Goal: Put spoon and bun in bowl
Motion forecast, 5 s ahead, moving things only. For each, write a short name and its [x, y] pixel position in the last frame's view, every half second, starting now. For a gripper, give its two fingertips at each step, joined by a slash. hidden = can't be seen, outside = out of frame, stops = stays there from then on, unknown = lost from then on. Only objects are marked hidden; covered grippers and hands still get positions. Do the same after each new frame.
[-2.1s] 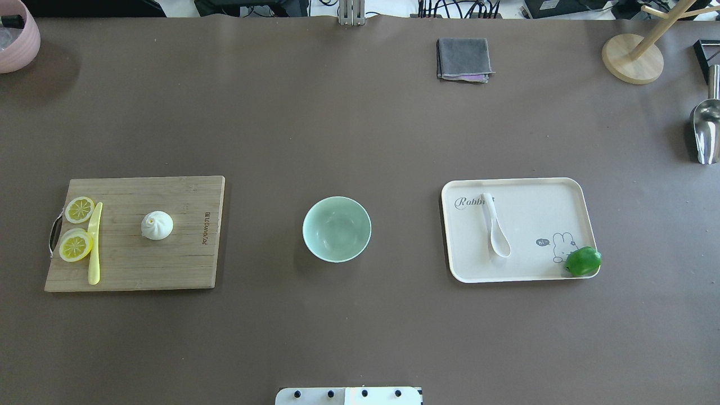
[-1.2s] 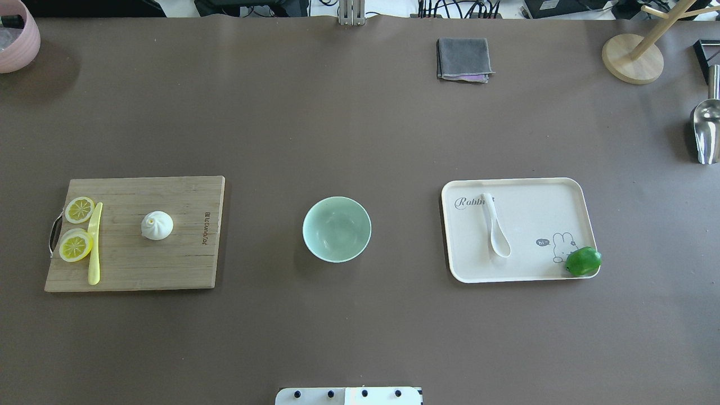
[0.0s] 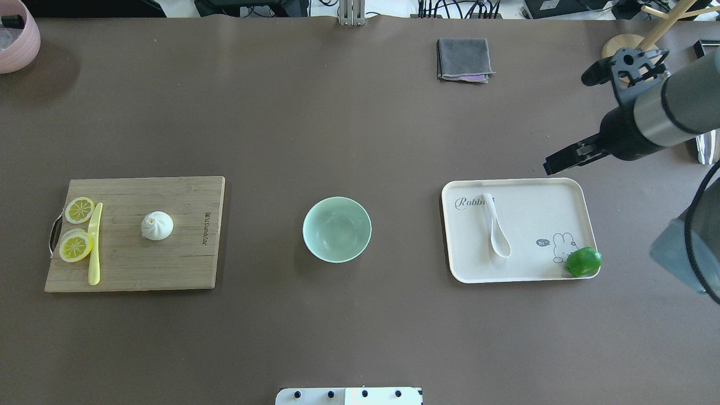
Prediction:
white ceramic spoon: [496, 228] [496, 228] [496, 228] [491, 226] [483, 223] [441, 214] hidden hidden hidden [347, 222] [347, 222]
robot's left gripper: outside outside/[7, 156] outside/[8, 156] outside/[11, 160] outside/[14, 162] outside/[20, 164] outside/[26, 167] [1, 150]/[29, 170] [25, 149]/[56, 165] [95, 176]/[133, 187] [135, 210]/[174, 220]
robot's right gripper: [550, 169]/[593, 153] [477, 207]/[522, 201] [475, 212]/[516, 212] [478, 215]/[502, 215] [486, 212]/[488, 212] [438, 197]/[441, 198] [369, 197]/[372, 198] [344, 205]/[353, 210] [346, 177]/[378, 192] [398, 148]/[446, 151] [494, 132]/[541, 118]

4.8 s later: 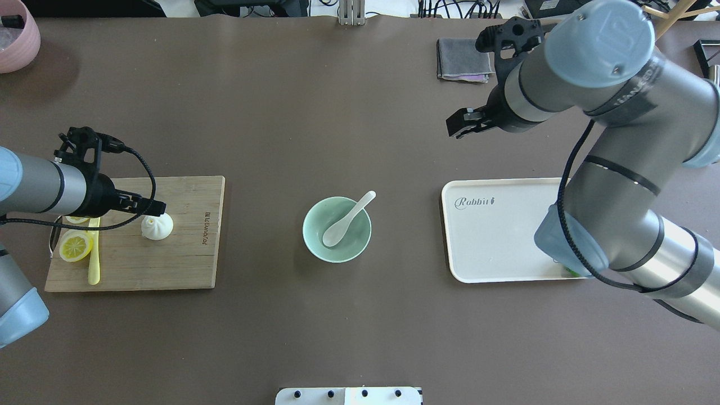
white steamed bun: [156, 225] [157, 224] [165, 221] [227, 219] [288, 217] [328, 218] [324, 244] stops
robot's left gripper: [125, 198]/[163, 208] [141, 217]/[176, 226] [161, 216]/[166, 217] [230, 191]/[233, 191] [309, 196]/[312, 196] [331, 211]/[342, 211] [296, 196]/[340, 203] [176, 134]/[220, 147] outside/[36, 119] outside outside
robot's right gripper: [458, 134]/[506, 125] [509, 135]/[555, 118] [512, 135]/[557, 118] [536, 128]/[583, 113] [558, 128]/[606, 115] [560, 129]/[607, 117] [579, 119]/[628, 110] [673, 86]/outside outside outside outside

